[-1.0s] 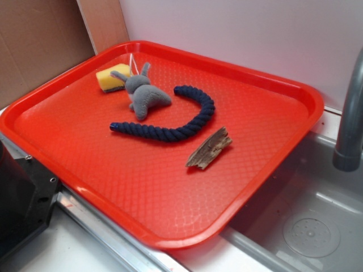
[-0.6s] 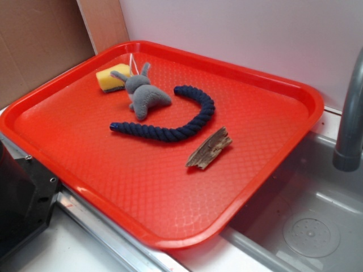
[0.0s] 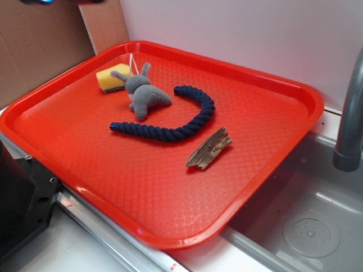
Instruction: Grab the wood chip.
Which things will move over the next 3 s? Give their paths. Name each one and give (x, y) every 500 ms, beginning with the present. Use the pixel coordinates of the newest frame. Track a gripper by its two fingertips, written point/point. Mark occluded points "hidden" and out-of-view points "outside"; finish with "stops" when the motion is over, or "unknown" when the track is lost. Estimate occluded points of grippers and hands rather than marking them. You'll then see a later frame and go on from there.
brown wood chip: (209, 149) (209, 149) (209, 149) (209, 149) (209, 150) (207, 143) (195, 103)
robot's right gripper: (56, 8)/(97, 7) (124, 53)/(171, 51) (171, 100)/(218, 104) (185, 139)/(231, 148) (199, 157)/(229, 165) (202, 158)/(227, 166) (186, 106)/(206, 111)

